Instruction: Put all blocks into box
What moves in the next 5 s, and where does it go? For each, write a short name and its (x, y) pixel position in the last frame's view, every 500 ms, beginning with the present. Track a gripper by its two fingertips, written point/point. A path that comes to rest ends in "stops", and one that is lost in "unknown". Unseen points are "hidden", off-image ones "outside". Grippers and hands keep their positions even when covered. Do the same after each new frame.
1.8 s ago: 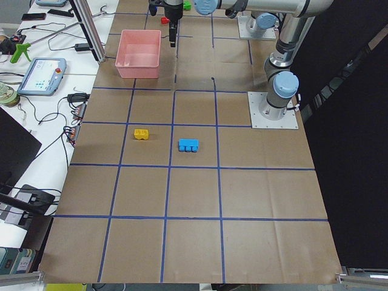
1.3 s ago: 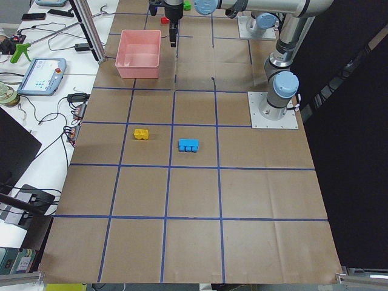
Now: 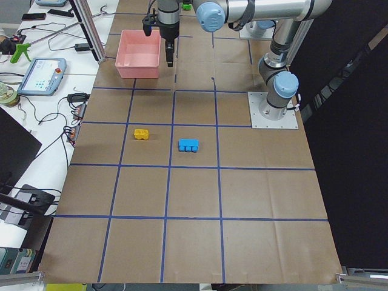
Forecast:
blue block: (189, 145) (189, 145) (189, 145) (189, 145) (189, 145) (187, 143) (184, 137) (180, 131) (170, 115) (154, 85) (148, 67)
robot's left gripper: (170, 69)/(171, 55) (175, 103)/(176, 87) (179, 129)/(182, 113) (186, 144)/(190, 129) (185, 151)/(188, 136) (185, 152)/(188, 138) (185, 153)/(188, 139) (183, 149)/(185, 139) (164, 121)/(169, 112) (146, 88)/(153, 81) (137, 65)/(143, 59)
robot's right gripper: outside outside outside outside outside outside (189, 7)/(187, 1) (188, 9)/(186, 3) (188, 10)/(186, 5) (184, 6)/(182, 1) outside

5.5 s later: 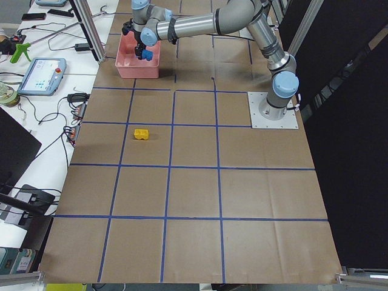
yellow block: (141, 134) (141, 134) (141, 134) (141, 134) (141, 134) (141, 134) (141, 134) (141, 134) (139, 111) (136, 76) (138, 68)
green block: hidden hidden hidden hidden (153, 28) (152, 34) (150, 42) (148, 51) stops
robot's left gripper: (141, 59)/(144, 53) (142, 61)/(146, 54) (139, 58)/(145, 49) (142, 72)/(147, 61) (144, 107)/(147, 95) (146, 135)/(150, 121) (141, 140)/(145, 126) (141, 138)/(143, 131) (138, 125)/(140, 120) (134, 80)/(138, 77) (145, 55)/(150, 52)
robot's right gripper: outside outside (172, 3)/outside (165, 9)/(167, 3) (153, 27)/(156, 21) (149, 43)/(152, 37) (146, 37)/(151, 29) (152, 17)/(155, 10) (162, 7)/outside (162, 4)/outside (162, 14)/(160, 7)

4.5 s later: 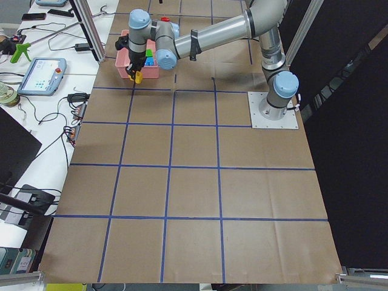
yellow block: (136, 76) (138, 68) (141, 60) (143, 52) (139, 53) (135, 54) stops
red block: (165, 20) hidden hidden hidden hidden hidden hidden (154, 31) (153, 43) (153, 47) (153, 47)
robot's left gripper: (134, 80)/(138, 77) (145, 55)/(150, 52) (143, 56)/(146, 54) (139, 56)/(146, 52) (140, 53)/(151, 46) (149, 52)/(159, 44) (162, 43)/(167, 32) (167, 41)/(170, 30) (171, 43)/(174, 31) stops
robot's right gripper: (162, 4)/outside (162, 14)/(160, 7) (166, 24)/(164, 18) (167, 25)/(166, 21) (165, 21)/(164, 18) (161, 11)/(161, 8) (156, 19)/(157, 16) (152, 43)/(153, 40) (149, 41)/(152, 34) (153, 24)/(156, 15) (171, 5)/outside

